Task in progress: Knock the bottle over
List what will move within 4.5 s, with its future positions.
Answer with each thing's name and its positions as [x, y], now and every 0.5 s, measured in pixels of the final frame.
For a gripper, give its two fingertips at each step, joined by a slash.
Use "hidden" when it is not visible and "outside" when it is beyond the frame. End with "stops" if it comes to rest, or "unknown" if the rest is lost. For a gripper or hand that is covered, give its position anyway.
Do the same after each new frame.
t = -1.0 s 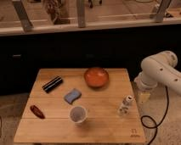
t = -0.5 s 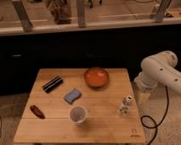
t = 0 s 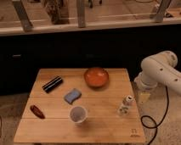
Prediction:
small white-labeled plastic bottle: [125, 106] [125, 106] [125, 106] [125, 106] [125, 106] [125, 106] [123, 107] [121, 107] [112, 105] [99, 101]
robot's right gripper: [139, 105]/[134, 84] [139, 105]/[134, 84] [139, 105]/[133, 84] [139, 105]/[133, 84] [135, 104]/[130, 89] [132, 104]/[129, 95] [129, 103]/[128, 101] [127, 104]/[126, 102] [124, 107]/[123, 105] [119, 110]/[119, 108]

